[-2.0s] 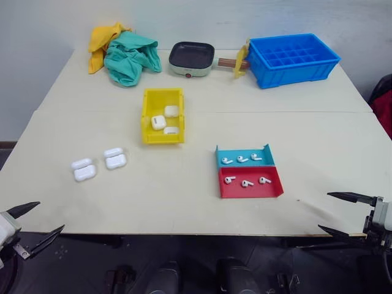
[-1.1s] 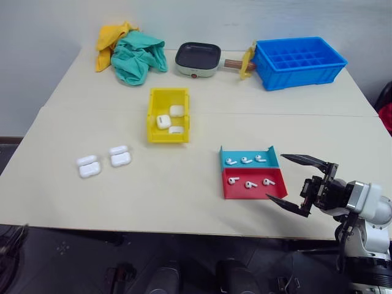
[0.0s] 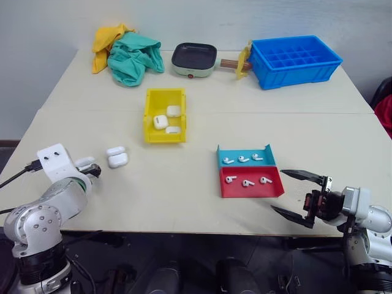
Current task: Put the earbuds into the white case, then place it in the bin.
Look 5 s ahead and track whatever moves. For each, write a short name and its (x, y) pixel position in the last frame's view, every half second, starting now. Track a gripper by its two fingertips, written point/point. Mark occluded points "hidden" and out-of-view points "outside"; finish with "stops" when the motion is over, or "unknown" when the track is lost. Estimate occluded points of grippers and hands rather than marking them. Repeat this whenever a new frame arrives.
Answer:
white earbud charging case: (86, 167) (88, 167) (91, 165) (99, 161) (157, 141) (208, 166) (207, 173) (206, 175) (205, 176) stops
white earbud: (257, 157) (257, 157) (260, 159) (259, 158) (263, 159) (259, 158) (264, 159) stops
left gripper: (72, 171)/(98, 168) (75, 172)/(102, 168) (80, 170)/(104, 165) (89, 164)/(111, 164) (149, 135)/(170, 155) (202, 157)/(219, 185) (201, 163)/(218, 191) (201, 165)/(217, 192) stops
right gripper: (279, 171)/(270, 205) (280, 173)/(269, 208) (282, 175)/(271, 211) (289, 179)/(278, 213) (313, 183)/(301, 214) (318, 186)/(305, 210) (282, 181)/(281, 190) (273, 176)/(271, 186) (269, 177)/(268, 186) (269, 179)/(268, 187) (269, 181)/(269, 187)

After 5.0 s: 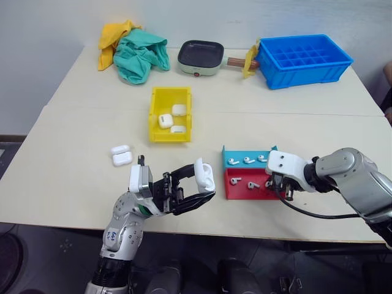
white earbud charging case: (204, 177) (207, 169) (211, 160) (215, 154) (215, 154) (211, 155) (197, 165) stops
white earbud: (271, 184) (258, 169) (241, 151) (228, 142) (223, 144) (217, 148) (201, 158) stops
left gripper: (198, 167)/(216, 193) (202, 160)/(218, 188) (206, 151)/(222, 181) (209, 146)/(225, 176) (209, 146)/(225, 176) (205, 146)/(222, 176) (191, 156)/(207, 183) (190, 157)/(206, 183) (191, 156)/(208, 182) stops
right gripper: (269, 181)/(269, 187) (256, 165)/(254, 173) (240, 144)/(236, 155) (226, 133)/(222, 147) (227, 133)/(221, 151) (252, 131)/(241, 165) (315, 166)/(299, 193) (284, 146)/(277, 166) (260, 147)/(257, 161) (261, 149)/(258, 161) (263, 146)/(261, 155)

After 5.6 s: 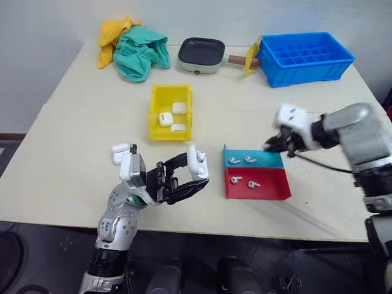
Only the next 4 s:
white earbud charging case: (197, 164) (206, 145) (210, 142) (209, 139) (201, 135) (189, 126) (176, 118) (171, 110) (171, 117)
white earbud: (201, 157) (210, 138) (214, 134) (212, 132) (204, 129) (190, 122) (177, 115) hidden hidden
white earbud: (267, 146) (246, 125) (215, 140) (214, 144) (206, 139) (193, 130) (180, 120) hidden hidden
left gripper: (192, 154)/(209, 180) (201, 138)/(219, 162) (205, 135)/(222, 160) (203, 134)/(219, 157) (195, 130)/(212, 150) (182, 122)/(199, 138) (170, 115)/(186, 126) (157, 108)/(175, 121) (144, 118)/(161, 139)
right gripper: (265, 143)/(264, 149) (245, 119)/(241, 130) (216, 135)/(212, 146) (214, 135)/(212, 154) (239, 135)/(234, 160) (273, 137)/(261, 159) (307, 139)/(288, 159) (313, 142)/(287, 169) (305, 151)/(282, 179)

